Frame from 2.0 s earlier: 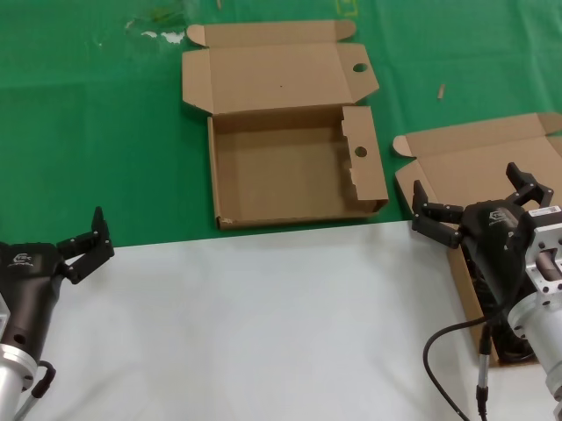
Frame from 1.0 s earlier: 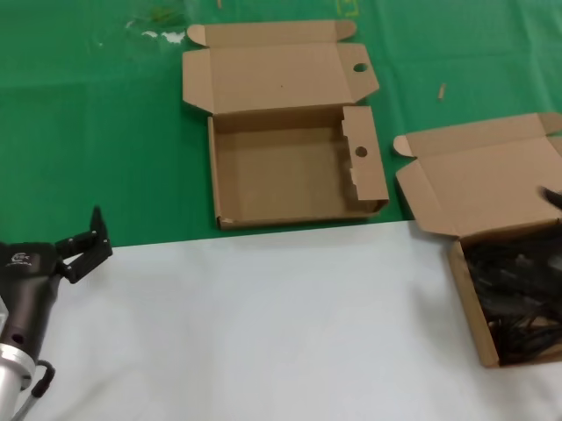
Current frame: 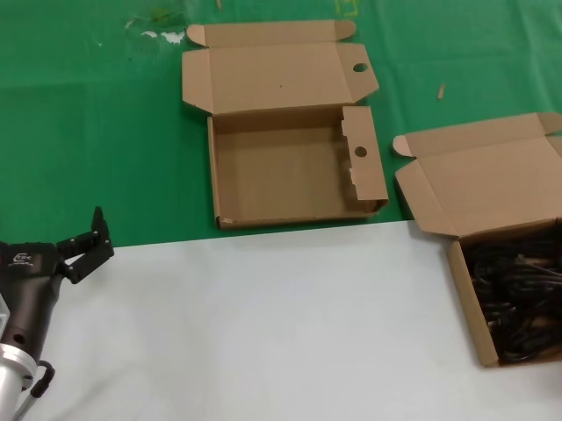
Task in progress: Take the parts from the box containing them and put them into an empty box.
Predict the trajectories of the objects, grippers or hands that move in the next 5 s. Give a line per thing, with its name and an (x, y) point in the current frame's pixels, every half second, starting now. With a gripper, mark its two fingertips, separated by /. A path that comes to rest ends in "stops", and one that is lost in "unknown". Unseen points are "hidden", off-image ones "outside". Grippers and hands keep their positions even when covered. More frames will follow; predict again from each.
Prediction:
bundled black power cable: (553, 275) (553, 274) (551, 270) (534, 252) (496, 218) (327, 187) (295, 173) (292, 176) (284, 173) stops
right gripper: outside outside outside outside (496, 223)/(501, 206) (328, 193)/(332, 176) (294, 179)/(293, 162) (291, 184)/(283, 160) (292, 196)/(282, 146) (300, 208)/(286, 135) (305, 213)/(289, 132)

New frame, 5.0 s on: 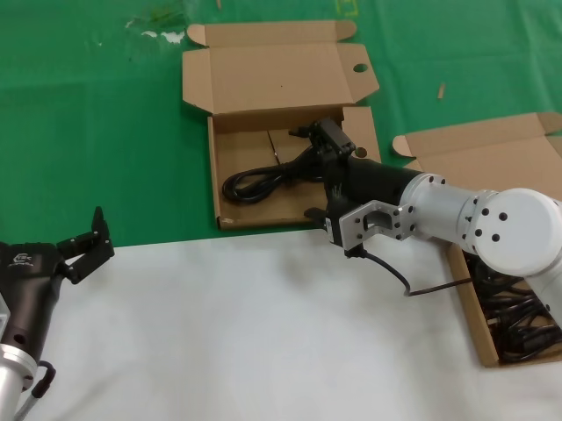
right gripper: (305, 213)/(289, 132) (305, 213)/(289, 132) (297, 210)/(301, 125) (295, 201)/(332, 119) (316, 190)/(376, 119) (351, 182)/(430, 129) (399, 180)/(489, 153) (416, 181)/(510, 162) stops

